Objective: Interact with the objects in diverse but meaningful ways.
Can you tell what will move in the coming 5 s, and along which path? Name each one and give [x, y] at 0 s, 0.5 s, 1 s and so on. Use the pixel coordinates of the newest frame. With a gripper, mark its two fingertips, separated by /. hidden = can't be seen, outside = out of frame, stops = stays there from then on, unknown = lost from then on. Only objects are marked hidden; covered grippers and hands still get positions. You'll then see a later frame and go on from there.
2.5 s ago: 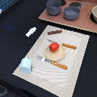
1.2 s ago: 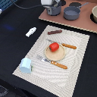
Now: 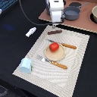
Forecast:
brown toy sausage: [55, 32] [55, 32] [55, 32] [55, 32] [55, 32] [57, 30] [56, 33] [52, 40] [52, 42] [49, 48] [45, 56]
gripper: [52, 22]/[52, 19] [51, 27]/[51, 24] [50, 31]/[50, 28] [50, 32]/[50, 29] [50, 32]/[50, 30] [53, 30]/[52, 28] [51, 31]/[51, 28] [45, 40]/[46, 36] [45, 40]/[47, 36] [42, 44]/[45, 41] [38, 53]/[41, 49]

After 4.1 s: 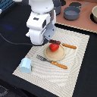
brown toy sausage: [52, 41] [48, 49] [45, 57] [43, 63] [44, 65] [44, 65] stops
gripper: [45, 40]/[47, 37] [41, 46]/[44, 43] [37, 54]/[40, 51] [35, 60]/[39, 57] [38, 59]/[42, 56] [39, 54]/[43, 50] [38, 44]/[41, 40] [35, 38]/[36, 34] [29, 33]/[30, 30] [26, 27]/[26, 24] [31, 24]/[29, 22]

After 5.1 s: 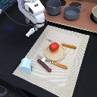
white toy fish: [31, 32] [31, 32] [31, 32] [31, 32] [31, 32] [32, 30] [36, 26] [39, 22] [43, 19] [47, 19] [50, 22]
gripper: [32, 24]/[29, 22] [32, 25]/[29, 23] [32, 24]/[28, 23] [33, 25]/[29, 24] [33, 28]/[29, 27] [34, 30]/[30, 29] [35, 29]/[31, 28] [37, 21]/[33, 21] [44, 16]/[40, 16] [50, 16]/[45, 16] [52, 18]/[48, 17]

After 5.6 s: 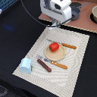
white toy fish: [54, 25] [59, 30] [59, 34] [60, 35] [60, 35] [60, 35] [60, 35] [60, 35] [60, 35] hidden hidden
gripper: [57, 23]/[54, 22] [62, 28]/[59, 26] [61, 31]/[58, 29] [61, 32]/[58, 30] [62, 26]/[60, 23] [64, 24]/[62, 21] [62, 28]/[59, 26] [58, 35]/[55, 33] [56, 38]/[54, 35] [54, 42]/[51, 39] [54, 45]/[52, 42]

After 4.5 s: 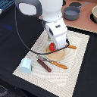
red toy tomato: [54, 47] [54, 48] [53, 49] [52, 48] hidden hidden hidden [48, 36] hidden hidden [40, 44]
gripper: [54, 42]/[51, 39] [54, 45]/[52, 42] [54, 47]/[54, 43] [52, 48]/[54, 44] [52, 48]/[53, 45] [52, 48]/[53, 45] [54, 41]/[56, 37] [49, 36]/[50, 33] [41, 36]/[43, 33] [40, 40]/[41, 36] [39, 41]/[40, 37]

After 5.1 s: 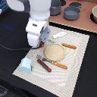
light blue toy carton: [26, 65] [26, 65] [26, 65] [26, 65] [26, 65] [26, 65] [26, 65] [26, 65] [26, 65] [27, 66] [29, 62]
gripper: [39, 40]/[41, 36] [38, 30]/[40, 27] [31, 34]/[32, 30] [24, 45]/[26, 41] [24, 54]/[25, 49] [27, 57]/[28, 52] [25, 60]/[27, 55] [23, 64]/[25, 59] [24, 66]/[25, 61] [24, 67]/[25, 63] [27, 63]/[28, 57]

